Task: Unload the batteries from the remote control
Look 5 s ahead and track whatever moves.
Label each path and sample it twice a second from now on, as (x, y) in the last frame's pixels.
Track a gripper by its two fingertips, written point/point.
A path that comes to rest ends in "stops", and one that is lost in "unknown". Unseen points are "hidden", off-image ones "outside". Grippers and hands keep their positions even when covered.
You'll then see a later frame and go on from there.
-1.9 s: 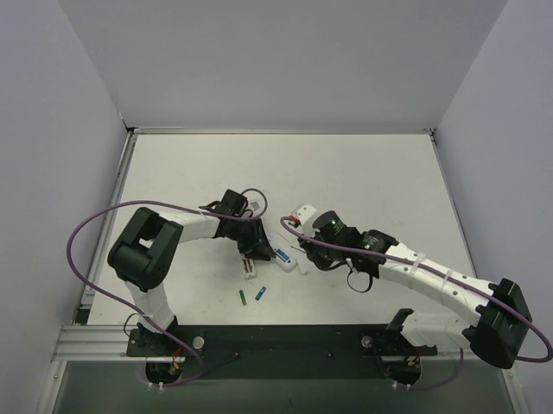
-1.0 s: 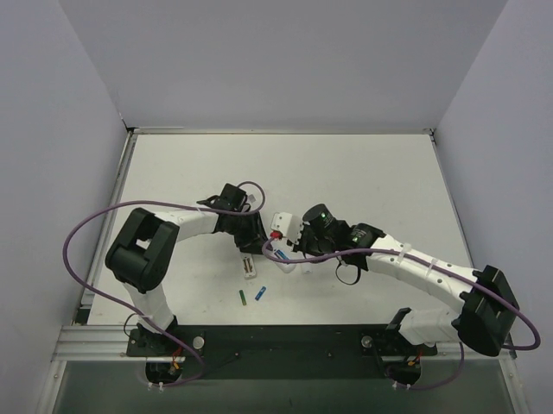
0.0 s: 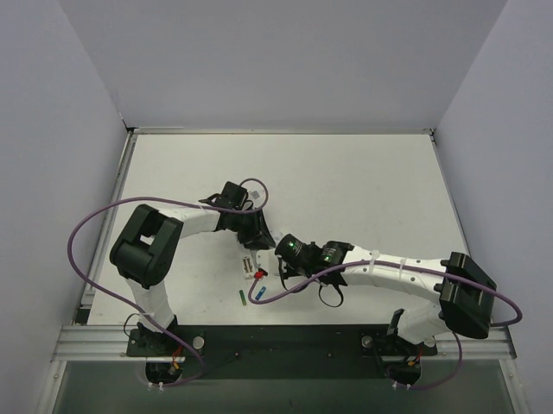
robot's right gripper: (302, 255)/(301, 251) (299, 254)/(298, 250) (296, 258)/(295, 254) (288, 260)/(286, 257) (278, 261)/(277, 258) (285, 249)/(284, 245) (287, 252)/(286, 248) (288, 251)/(287, 247) (288, 253)/(288, 249) stops

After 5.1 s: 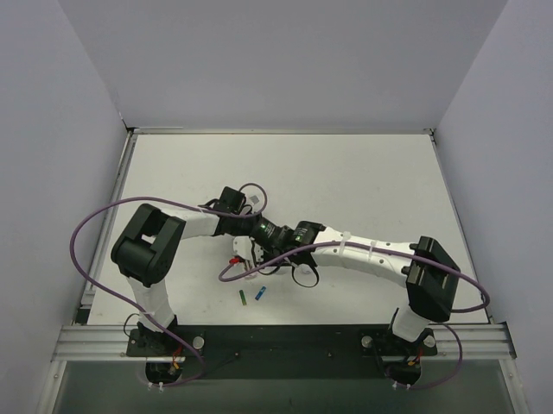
robot's left gripper: (270, 251)/(276, 248) (271, 252)/(276, 249) (271, 252)/(276, 249) (274, 242)/(279, 239) (265, 226)/(279, 222) (227, 214)/(250, 213) (206, 213)/(230, 212) (211, 221)/(234, 219) (215, 221)/(236, 219) (223, 213)/(241, 215) (220, 203)/(238, 208)
robot's right gripper: (282, 254)/(282, 250) (282, 248)/(282, 244) (288, 249)/(289, 245) (292, 242)/(293, 238) (316, 230)/(319, 227) (335, 237)/(339, 236) (339, 254)/(344, 254) (340, 262)/(346, 262) (328, 245)/(358, 244) (343, 236)/(378, 236) (359, 226)/(394, 229)

